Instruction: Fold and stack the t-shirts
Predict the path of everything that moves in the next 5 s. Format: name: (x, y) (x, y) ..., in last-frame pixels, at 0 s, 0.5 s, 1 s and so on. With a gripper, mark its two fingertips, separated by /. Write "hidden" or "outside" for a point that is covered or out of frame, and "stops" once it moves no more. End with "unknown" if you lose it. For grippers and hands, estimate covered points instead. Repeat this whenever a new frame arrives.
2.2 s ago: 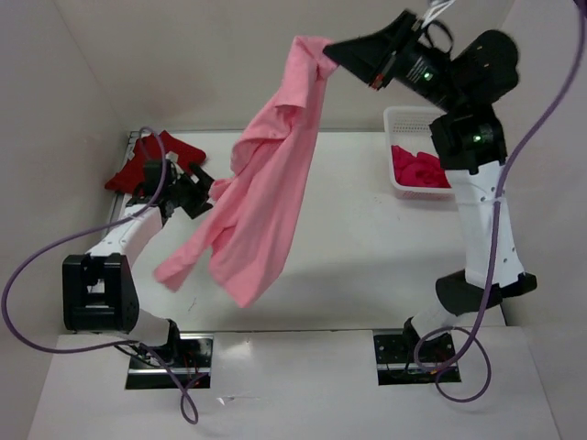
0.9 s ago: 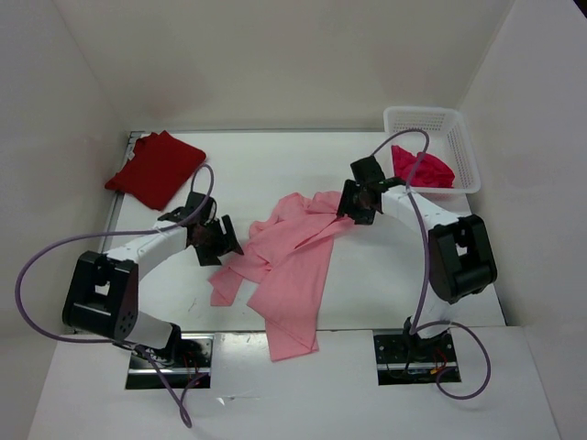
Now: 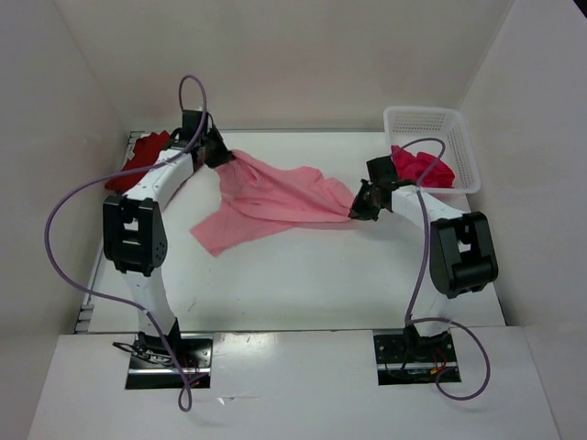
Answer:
pink t-shirt: (268, 200) (272, 197) (257, 173) (259, 193) (259, 146) (226, 138) (264, 209) (282, 215) (288, 222) (288, 227) (288, 227)
robot's left gripper: (233, 158)/(233, 158) (223, 142)/(223, 142) (192, 94)/(192, 94) (232, 122)/(232, 122) (206, 70)/(206, 70) outside (245, 127)/(247, 126) (225, 157)/(249, 151) (222, 244)/(237, 237) (218, 191)/(227, 186) (206, 205)/(214, 200)
robot's right gripper: (350, 217)/(350, 217) (349, 241)/(349, 241) (348, 225)/(348, 225) (348, 233)/(348, 233) (347, 190)/(347, 190) (339, 164)/(339, 164) (342, 219)/(342, 219) (354, 216)/(354, 216) (334, 243)/(334, 243) (323, 280)/(335, 281) (353, 241)/(353, 241)

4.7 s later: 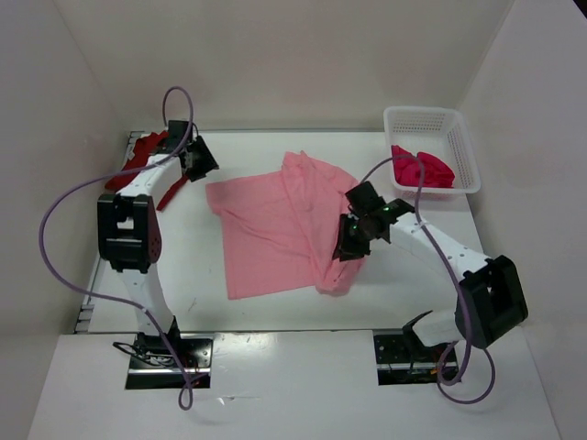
pink t-shirt: (288, 227) (288, 227) (289, 227) (294, 227) (301, 226) (291, 221) (279, 218) stops
robot's left gripper: (207, 175)/(218, 168) (212, 248)/(224, 241) (227, 252)/(227, 252) (210, 211)/(210, 211) (259, 237)/(259, 237) (254, 242)/(254, 242) (202, 212)/(204, 210) (298, 234)/(302, 233) (330, 217)/(334, 216) (328, 212)/(332, 212) (294, 181)/(299, 180)
robot's right gripper: (334, 258)/(339, 259) (351, 233)/(363, 239) (359, 227)/(359, 227) (377, 200)/(377, 200) (379, 208)/(389, 212) (370, 229)/(372, 230) (358, 230)/(364, 233) (346, 258)/(353, 262) (347, 265)/(351, 268) (349, 263)/(349, 263) (333, 286)/(335, 287)

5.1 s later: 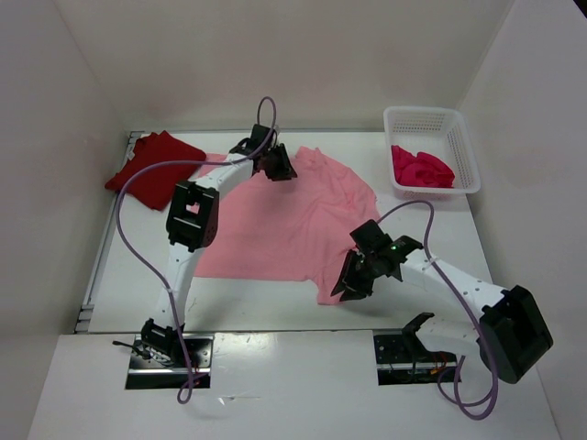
pink t-shirt: (280, 221) (281, 222) (281, 222) (279, 216) (279, 215) (279, 215) (279, 214) (280, 211) (280, 211) (280, 211) (281, 202)
robot's left gripper: (292, 178)/(297, 177) (263, 206)/(267, 205) (196, 231)/(196, 231) (177, 264)/(184, 252) (178, 282)/(182, 271) (180, 268)/(181, 265) (168, 224)/(168, 224) (175, 217)/(175, 217) (183, 224)/(183, 224) (186, 224)/(186, 224) (200, 214)/(200, 214)
robot's right gripper: (333, 294)/(339, 298) (340, 267)/(340, 267) (341, 223)/(341, 223) (333, 198)/(333, 198) (331, 189)/(334, 190) (334, 192)/(337, 194) (354, 224)/(365, 231) (344, 272)/(352, 278) (337, 280)/(345, 285) (333, 278)/(337, 281) (337, 255)/(337, 255)

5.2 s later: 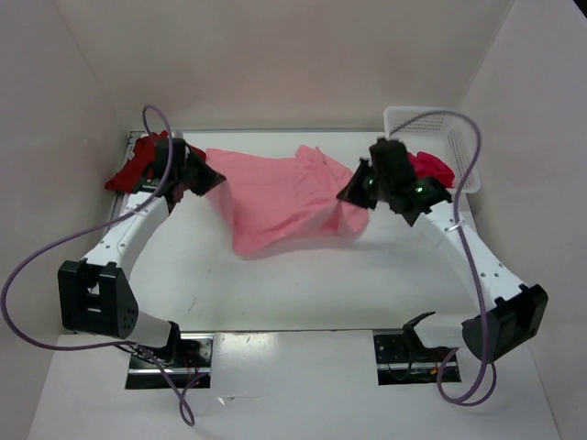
pink t-shirt: (283, 196) (291, 187) (295, 188) (290, 147) (280, 131) (286, 181) (291, 207) (292, 211) (293, 199) (293, 192) (293, 192)
robot's left gripper: (223, 177)/(223, 177) (111, 65)/(111, 65) (141, 93)/(141, 93) (169, 90)/(169, 90) (163, 103)/(163, 103) (194, 222)/(194, 222) (190, 246)/(190, 246) (190, 236)/(190, 236) (187, 213)/(187, 213) (190, 210)/(190, 210) (176, 214)/(182, 205)
robot's right gripper: (338, 197)/(338, 197) (431, 56)/(431, 56) (402, 30)/(402, 30) (389, 42)/(389, 42) (389, 76)/(389, 76) (375, 230)/(375, 230) (378, 265)/(378, 265) (374, 238)/(374, 238) (379, 186)/(379, 186) (373, 175)/(373, 175) (377, 180)/(377, 180)

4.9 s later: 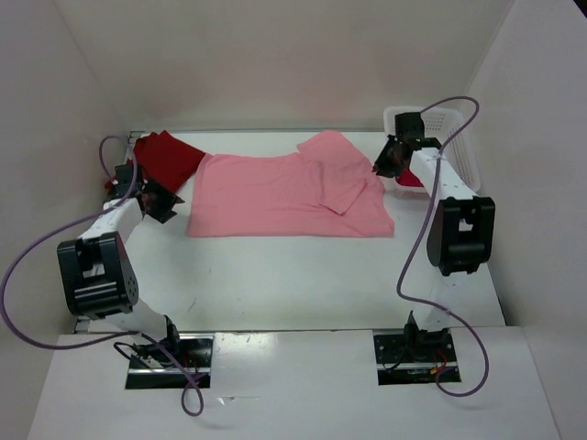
pink t-shirt: (293, 192) (293, 192) (294, 192) (294, 195) (294, 216) (298, 225) stops
robot's left gripper: (176, 212)/(182, 202) (187, 239)/(192, 231) (192, 232)/(192, 232) (189, 236)/(189, 236) (187, 258)/(187, 258) (175, 262)/(189, 237) (232, 239)/(232, 239) (236, 247)/(237, 247) (213, 255)/(215, 253) (202, 255)/(204, 253) (203, 247)/(206, 245)
robot's right gripper: (374, 171)/(376, 172) (377, 228)/(383, 232) (383, 227)/(388, 232) (391, 239)/(391, 239) (395, 252)/(395, 252) (396, 236)/(406, 246) (358, 254)/(358, 254) (353, 249)/(353, 249) (353, 243)/(353, 243) (348, 237)/(348, 237) (345, 223)/(348, 225)

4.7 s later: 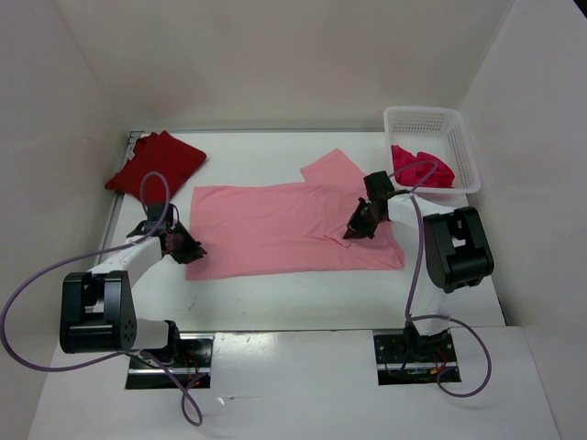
robot's left gripper: (202, 254)/(204, 252) (216, 248)/(218, 246) (234, 250)/(236, 249) (234, 252)/(236, 250) (233, 256)/(236, 254) (232, 256)/(236, 253) (231, 252)/(236, 249) (232, 251)/(236, 249) (232, 251)/(237, 248) (251, 248)/(255, 247) (238, 271)/(242, 268)
robot's right gripper: (345, 236)/(345, 236) (348, 237)/(353, 239) (348, 247)/(353, 251) (345, 244)/(349, 247) (344, 237)/(344, 237) (323, 218)/(324, 219) (327, 212)/(327, 212) (330, 229)/(330, 229) (320, 211)/(320, 211) (345, 246)/(345, 246) (354, 260)/(354, 260)

